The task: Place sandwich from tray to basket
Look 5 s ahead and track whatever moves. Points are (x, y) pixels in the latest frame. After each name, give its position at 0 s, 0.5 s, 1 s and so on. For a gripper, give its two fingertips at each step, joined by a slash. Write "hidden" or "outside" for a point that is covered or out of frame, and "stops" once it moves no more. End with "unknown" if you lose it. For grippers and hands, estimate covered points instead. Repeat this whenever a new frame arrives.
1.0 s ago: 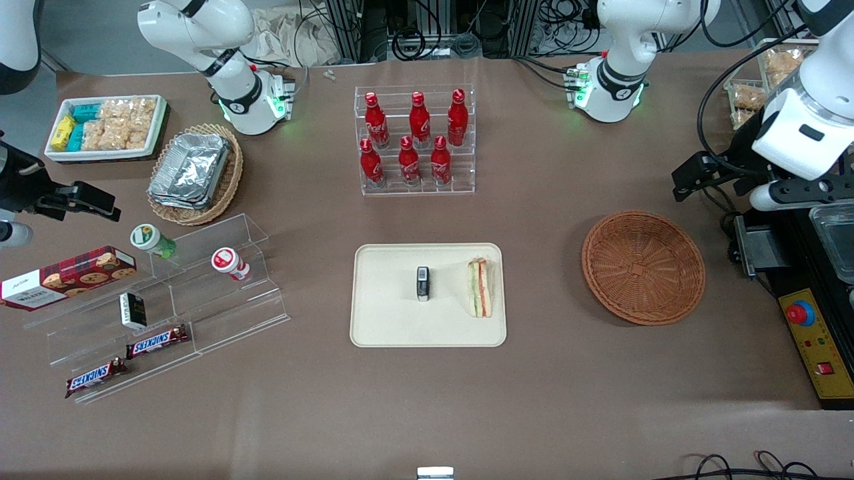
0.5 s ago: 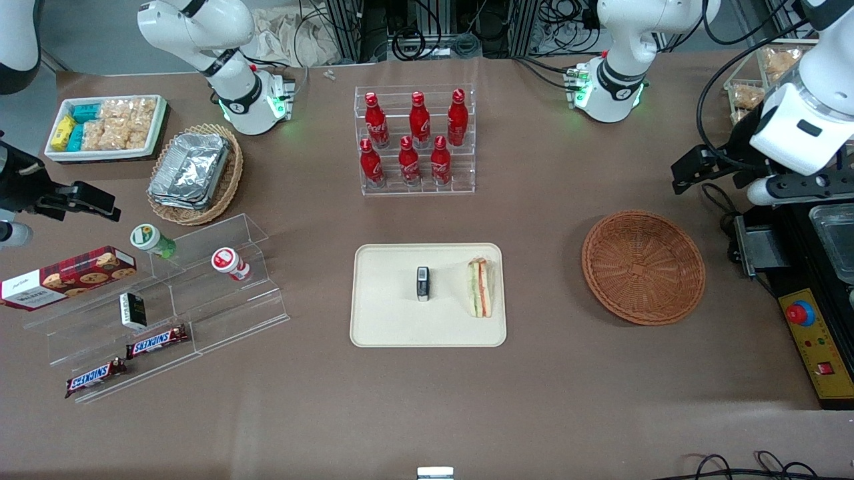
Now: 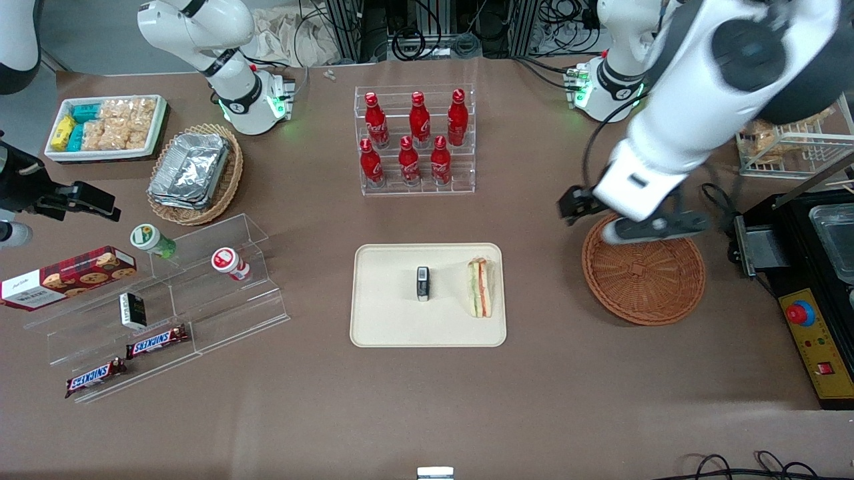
triangular sandwich: (479, 288) (479, 288) (479, 288) (479, 288) (480, 289) (514, 287) (586, 276) (634, 269) (643, 267) stops
gripper: (568, 225)/(618, 219) (485, 267)/(528, 260) (463, 278)/(501, 274) (460, 280)/(494, 278) (469, 281)/(482, 279) (494, 271)/(502, 269) (580, 274)/(587, 269) (634, 267)/(638, 260) stops

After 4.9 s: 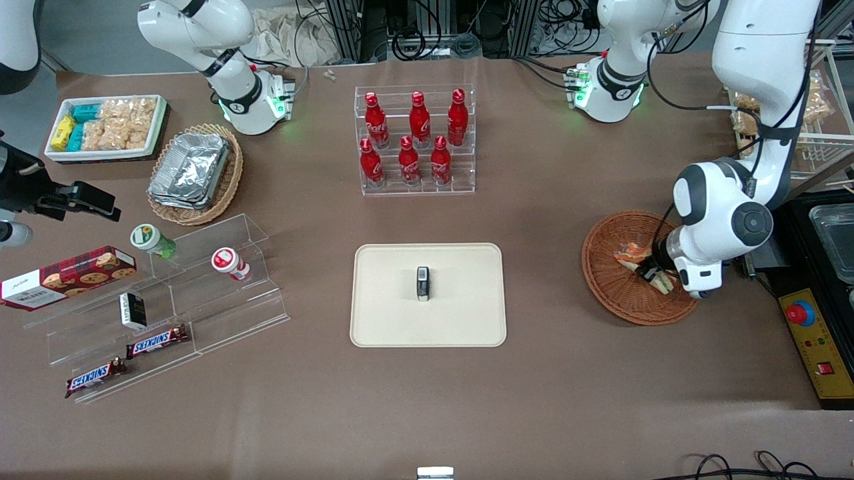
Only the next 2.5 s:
gripper: (641, 267)/(644, 262) (648, 262)/(667, 242) (669, 215)/(708, 199) (683, 188)/(742, 181) (680, 174)/(743, 174) (681, 174)/(739, 174)

